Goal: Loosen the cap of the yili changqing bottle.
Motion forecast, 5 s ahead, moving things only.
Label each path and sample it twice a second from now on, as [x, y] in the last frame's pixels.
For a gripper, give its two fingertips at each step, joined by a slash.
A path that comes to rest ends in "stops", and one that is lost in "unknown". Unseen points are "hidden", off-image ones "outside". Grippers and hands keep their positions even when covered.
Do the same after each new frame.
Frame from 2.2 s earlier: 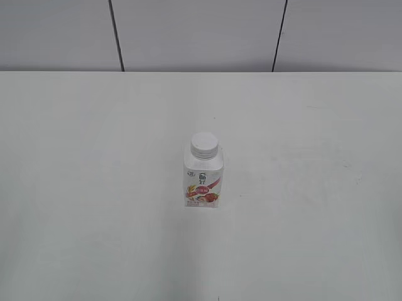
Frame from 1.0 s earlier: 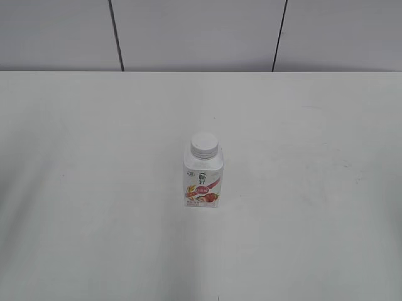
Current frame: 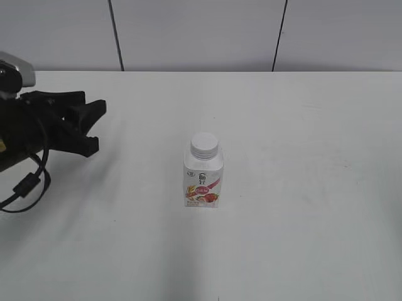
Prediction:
robot's left gripper: [90, 95]/[105, 102] [140, 144]/[148, 155] [142, 132]/[153, 146] [146, 136]/[162, 159] [172, 152]/[182, 177] [195, 157]/[202, 181] [214, 160]/[219, 183] [214, 161]/[219, 179] stops
robot's right gripper: outside outside outside outside outside outside outside outside [323, 111]/[363, 122] [235, 107]/[271, 113] [198, 122]/[232, 126]

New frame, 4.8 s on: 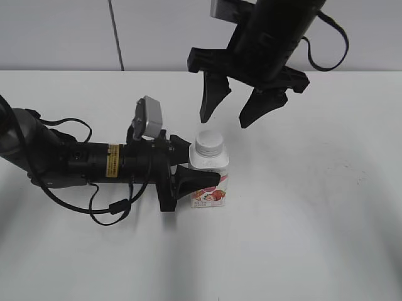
white bottle cap: [209, 141] [209, 141] [210, 141] [210, 141] [211, 141] [211, 142] [212, 142] [213, 143] [215, 141] [216, 126] [243, 105]
robot's right gripper: [207, 116]/[242, 120] [190, 132]/[223, 134] [192, 142]/[224, 143] [197, 146]/[222, 146] [197, 147]/[222, 146] [202, 153]/[220, 143] [210, 158]/[216, 141] [218, 159]/[212, 140] [221, 158]/[211, 138] [224, 146]/[212, 127] [226, 113]/[229, 95]

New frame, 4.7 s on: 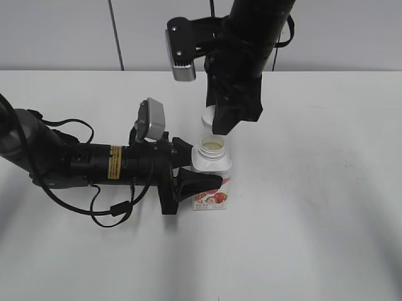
white bottle cap: [215, 117] [265, 95] [313, 95] [353, 135] [366, 158] [366, 164] [364, 166] [362, 168] stops
robot's left gripper: [216, 164]/[220, 181] [216, 164]/[220, 181] [216, 164]/[220, 181] [216, 164]/[220, 181] [216, 163]/[220, 180] [215, 163]/[220, 180] [215, 162]/[220, 179] [215, 162]/[220, 179] [216, 162]/[220, 179] [215, 161]/[221, 185] [218, 153]/[223, 180]
robot's right gripper: [220, 132]/[212, 112] [241, 104]/[252, 90] [298, 95]/[317, 92] [341, 142]/[362, 144] [358, 154]/[380, 154] [354, 165]/[376, 165] [354, 165]/[376, 165] [351, 165]/[378, 165] [350, 162]/[378, 163] stops

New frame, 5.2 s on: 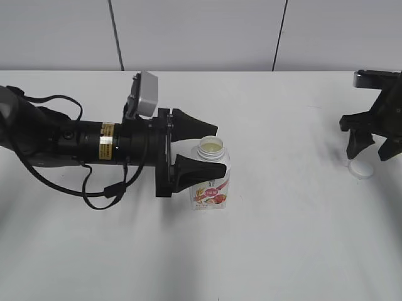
robot's left gripper: [220, 139]/[224, 168] [211, 82]/[219, 110] [84, 23]/[117, 41] [21, 78]/[61, 86] outside/[10, 143] outside outside stops
robot's right gripper: [352, 156]/[380, 157] [351, 145]/[381, 148] [362, 129]/[393, 132] [374, 131]/outside [394, 110]/outside outside outside stops

